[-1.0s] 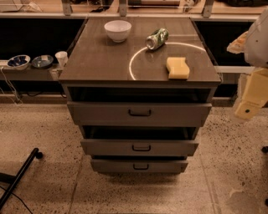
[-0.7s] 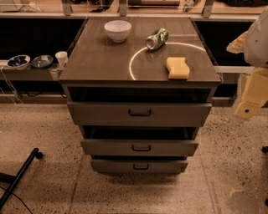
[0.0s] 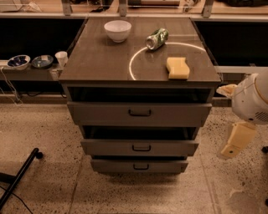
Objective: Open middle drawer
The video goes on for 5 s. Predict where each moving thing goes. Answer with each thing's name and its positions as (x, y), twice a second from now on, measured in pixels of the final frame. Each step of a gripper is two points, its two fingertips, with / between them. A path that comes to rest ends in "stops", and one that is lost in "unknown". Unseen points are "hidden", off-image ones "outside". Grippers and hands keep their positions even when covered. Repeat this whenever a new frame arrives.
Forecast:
robot gripper: (217, 90)/(222, 157) (212, 102)/(216, 166) (191, 133)/(195, 189) (189, 132)/(192, 185) (180, 133)/(182, 181) (171, 144)/(174, 188) (171, 142)/(173, 185) (174, 136)/(174, 177) (178, 129)/(179, 166) (176, 135)/(176, 159) (175, 141)/(176, 161)

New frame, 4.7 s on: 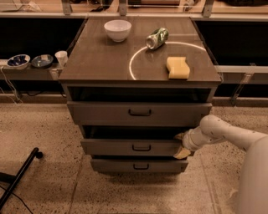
gray drawer with black handle: (140, 142) (140, 145) (140, 149) (139, 152) (139, 155) (139, 158) (139, 159) stops
robot gripper: (175, 137)/(175, 157) (175, 143)/(176, 163) (176, 149)/(177, 169) (174, 155)/(177, 176) (169, 162)/(174, 182) (162, 164)/(168, 185) (156, 154)/(161, 172) (154, 148)/(157, 157) (156, 152)/(157, 155) (155, 158)/(156, 161) (152, 166)/(154, 169)

